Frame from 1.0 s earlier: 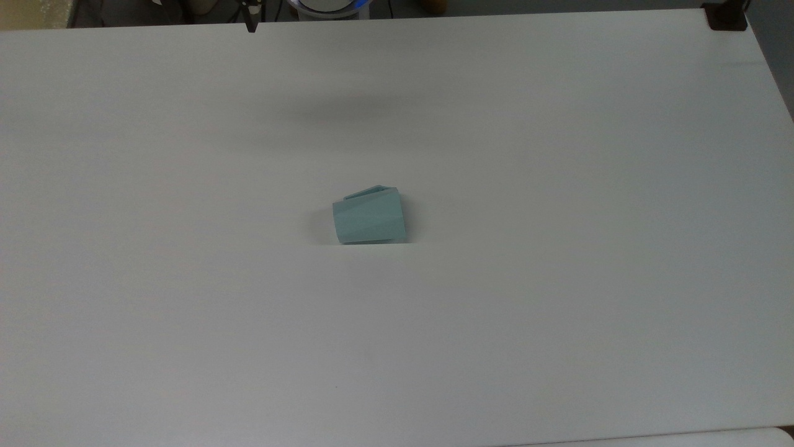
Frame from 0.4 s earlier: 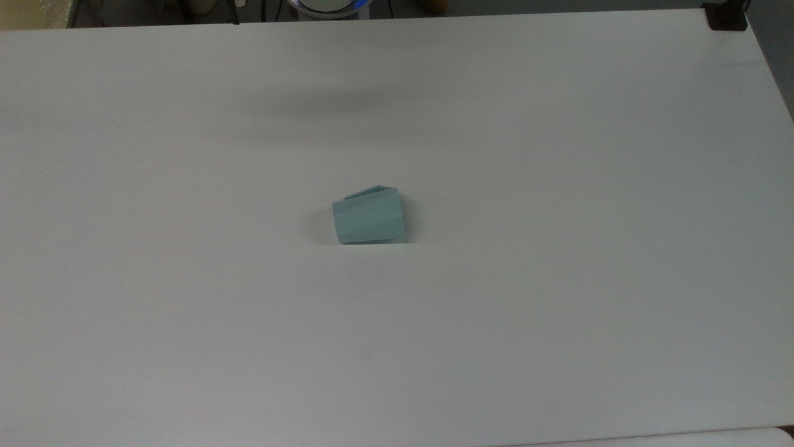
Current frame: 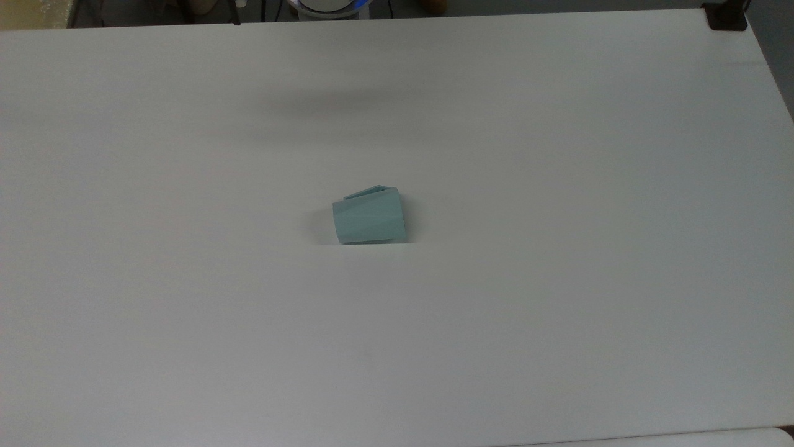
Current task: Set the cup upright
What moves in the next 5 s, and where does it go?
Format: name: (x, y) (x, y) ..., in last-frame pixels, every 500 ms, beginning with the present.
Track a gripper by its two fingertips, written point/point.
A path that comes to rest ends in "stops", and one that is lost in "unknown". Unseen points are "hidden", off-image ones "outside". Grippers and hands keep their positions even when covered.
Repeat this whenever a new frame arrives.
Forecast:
black two-finger gripper: (159, 10)/(237, 24) (162, 10)/(241, 25) (207, 24)/(289, 42) (294, 60)/(361, 85) (377, 105)/(423, 135) (394, 145)/(429, 169) (400, 174)/(432, 195) (380, 191)/(407, 212) (369, 203)/(389, 217) (365, 212)/(372, 217) (352, 209)/(357, 213)

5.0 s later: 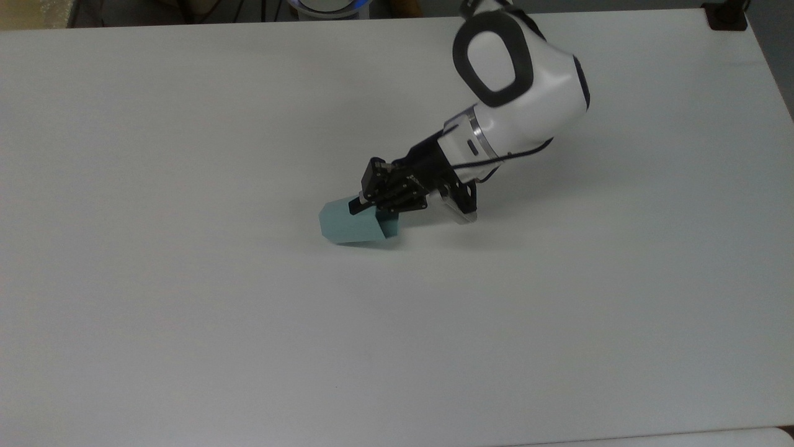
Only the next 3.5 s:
teal faceted cup: (359, 220) (350, 198) (353, 161) (317, 135) (298, 142) (299, 155) stops
black two-finger gripper: (351, 209)/(356, 212) (333, 182)/(338, 185) (322, 152)/(328, 154) (285, 134)/(291, 135) (268, 141)/(273, 141) (265, 151)/(279, 154) (250, 139)/(289, 149) (236, 114)/(295, 129)

